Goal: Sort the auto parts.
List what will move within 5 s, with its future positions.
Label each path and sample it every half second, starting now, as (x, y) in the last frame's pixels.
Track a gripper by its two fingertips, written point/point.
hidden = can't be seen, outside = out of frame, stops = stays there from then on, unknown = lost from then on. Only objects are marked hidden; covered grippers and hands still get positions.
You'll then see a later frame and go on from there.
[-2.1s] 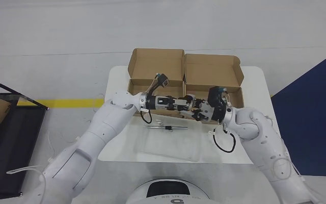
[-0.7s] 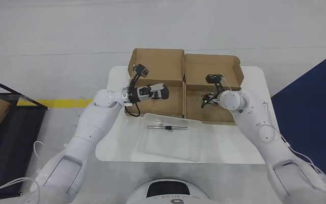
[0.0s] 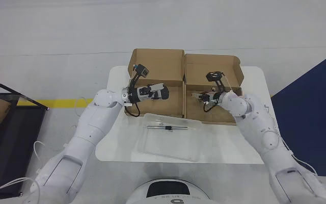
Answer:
left gripper: (164, 86)/(168, 94) (164, 86)/(168, 94) (165, 87)/(168, 94) (177, 115)/(169, 104) (185, 121)/(172, 109) (177, 135)/(170, 124) (174, 139)/(170, 125) (172, 139)/(170, 125) (171, 137)/(170, 125) stops
right gripper: (193, 95)/(205, 95) (213, 96)/(227, 83) stops

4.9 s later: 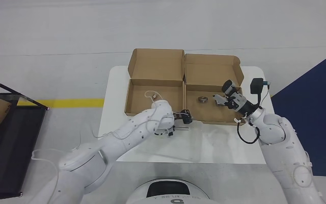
clear plastic tray: (171, 138) (171, 138) (172, 137) (173, 137) (173, 137) (174, 136) (174, 135) (176, 135) (178, 134) stops

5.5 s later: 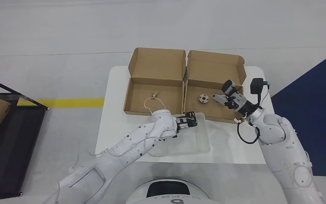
metal rod with black band: (172, 129) (173, 131) (174, 134) (172, 134) (173, 134) (175, 131) (174, 121) (170, 108) (169, 103) (167, 97) (165, 93)
left gripper: (173, 137)/(171, 126) (173, 137)/(171, 128) (173, 138)/(172, 130) (173, 136)/(172, 131) (174, 135)/(173, 132) (176, 133)/(175, 129) (175, 121)/(174, 119) (172, 107)/(170, 106) (172, 102)/(170, 101) (170, 95)/(169, 95) (167, 87)/(168, 90)

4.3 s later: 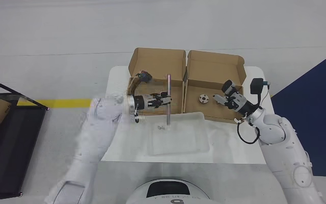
metal rod with black band: (169, 100) (166, 93) (164, 93) (168, 90) (172, 88) (175, 86) (179, 89) (183, 90) (184, 89) (186, 89) (189, 89)
left gripper: (172, 99)/(170, 98) (168, 88)/(168, 91) (167, 85)/(169, 89) (171, 85)/(171, 87) (174, 85)/(173, 85) (178, 85)/(176, 84) (182, 88)/(180, 87) (185, 89)/(183, 88) (186, 88)/(183, 87) (186, 89)/(179, 85) (186, 89)/(176, 84)
right gripper: (213, 96)/(227, 83) (213, 96)/(227, 83) (213, 96)/(227, 83) (213, 96)/(227, 83) (213, 96)/(227, 83) (211, 98)/(221, 86) (199, 106)/(195, 96) (186, 106)/(186, 100) (182, 108)/(184, 104) (184, 107)/(186, 105) (186, 106)/(189, 106)

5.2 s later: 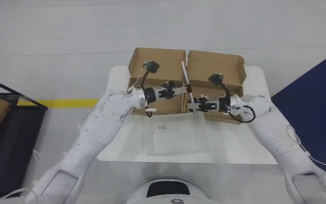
metal rod with black band: (190, 89) (204, 93) (213, 100) (214, 102) stops
left gripper: (186, 89)/(174, 83) (182, 86)/(170, 82) (182, 84)/(169, 81) (182, 84)/(168, 81) (182, 84)/(168, 81) (183, 86)/(170, 83) (184, 93)/(172, 91) (186, 108)/(174, 105) (187, 123)/(176, 119) (183, 127)/(174, 122) (179, 127)/(171, 123)
right gripper: (187, 106)/(190, 107) (202, 107)/(205, 108) (212, 111)/(214, 113) (213, 112)/(215, 114) (211, 109)/(214, 112) (218, 99)/(220, 105) (226, 90)/(228, 97) (226, 91)/(230, 92) (227, 93)/(231, 86) stops

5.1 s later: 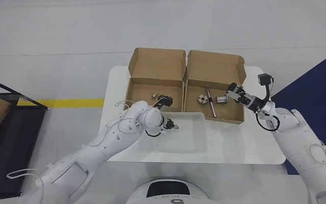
left gripper: (178, 127)/(171, 123) (176, 128)/(169, 124) (174, 129)/(168, 125) (172, 129)/(166, 126) (171, 131)/(165, 127) (169, 132)/(165, 127) (170, 133)/(165, 128) (174, 133)/(168, 129) (178, 136)/(171, 131) stops

